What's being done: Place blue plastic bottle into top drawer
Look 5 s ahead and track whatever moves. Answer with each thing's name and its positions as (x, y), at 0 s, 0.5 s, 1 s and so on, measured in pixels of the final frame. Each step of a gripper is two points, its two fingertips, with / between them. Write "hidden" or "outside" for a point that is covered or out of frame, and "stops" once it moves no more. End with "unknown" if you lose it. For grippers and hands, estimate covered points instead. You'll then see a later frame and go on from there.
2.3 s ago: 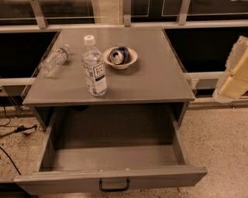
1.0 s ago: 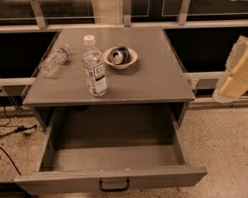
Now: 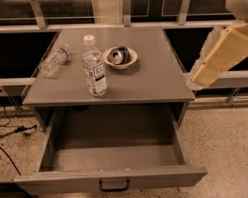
robot gripper with yellow fingers: (191, 84)/(223, 0) (188, 85)/(218, 0) (180, 88)/(205, 0) (169, 92)/(190, 9) (153, 94)/(175, 25) (138, 94)/(160, 32) (127, 93)/(150, 33) (123, 93)/(146, 34) (126, 94)/(149, 36) (118, 88)/(140, 36) (111, 83)/(132, 34)

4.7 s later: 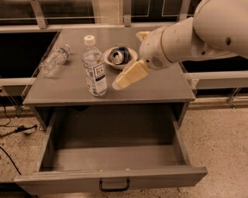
robot gripper with yellow fingers: (115, 86)/(138, 36) (108, 81)/(129, 34) (101, 81)/(121, 35) (94, 83)/(113, 37) (88, 85)/(105, 39) (84, 84)/(100, 41) (80, 82)/(96, 41) (79, 76)/(88, 46) (79, 72)/(86, 50) (79, 70)/(85, 51) (78, 68)/(85, 49)

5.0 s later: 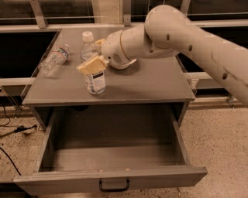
clear blue-labelled tea bottle with white cap: (93, 65) (93, 59) (97, 56) (101, 67) (102, 80) (102, 95) (103, 110) (104, 118) (104, 123) (106, 130) (106, 135)
robot gripper with yellow fingers: (78, 68)/(85, 49) (78, 64)/(85, 42) (80, 63)/(88, 38) (83, 74)/(91, 49) (85, 87)/(92, 63) (85, 102)/(92, 79) (85, 117)/(92, 94) (87, 125)/(94, 103) (89, 130)/(94, 109) (92, 137)/(96, 116) (92, 143)/(97, 121)

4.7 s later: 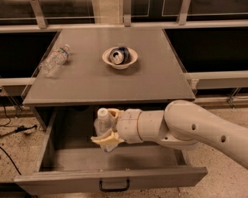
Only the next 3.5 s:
clear blue-labelled tea bottle with white cap: (106, 131) (106, 137) (105, 140) stops
robot gripper with yellow fingers: (92, 139)/(96, 118) (93, 144)/(97, 123) (92, 148)/(96, 128) (92, 149)/(96, 130) stops

